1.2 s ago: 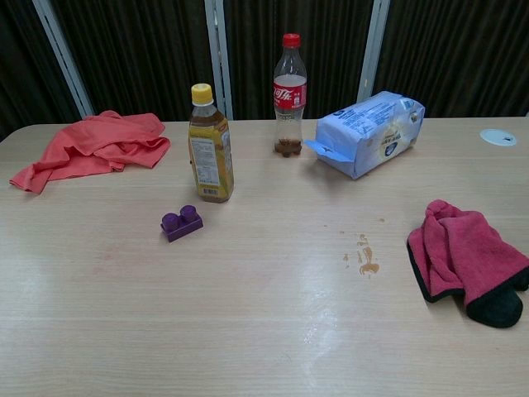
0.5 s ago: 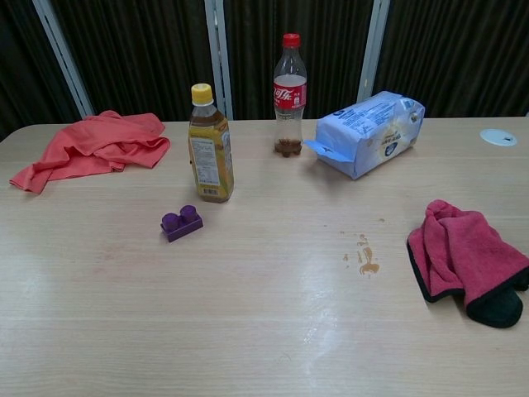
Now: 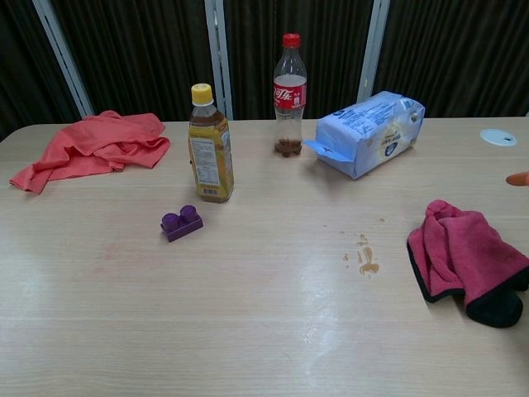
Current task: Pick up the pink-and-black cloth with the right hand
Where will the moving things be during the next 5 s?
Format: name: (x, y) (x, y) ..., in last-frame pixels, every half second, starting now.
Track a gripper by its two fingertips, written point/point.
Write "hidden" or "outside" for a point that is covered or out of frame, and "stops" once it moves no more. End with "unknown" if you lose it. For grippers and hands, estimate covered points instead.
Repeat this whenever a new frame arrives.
pink-and-black cloth: (468, 261) (468, 261) (465, 261) (457, 249) (443, 254) (389, 275) (341, 303) (416, 246) (484, 202) (479, 206) (479, 215)
right gripper: (507, 179)/(527, 282) (470, 203)/(513, 307) (436, 214)/(474, 309) (434, 198)/(457, 266) (439, 234)/(429, 242) (385, 254)/(373, 262) (346, 276)/(333, 283) (435, 209)/(422, 216) (506, 155)/(491, 163) (506, 133)/(503, 170) (499, 112)/(515, 194)

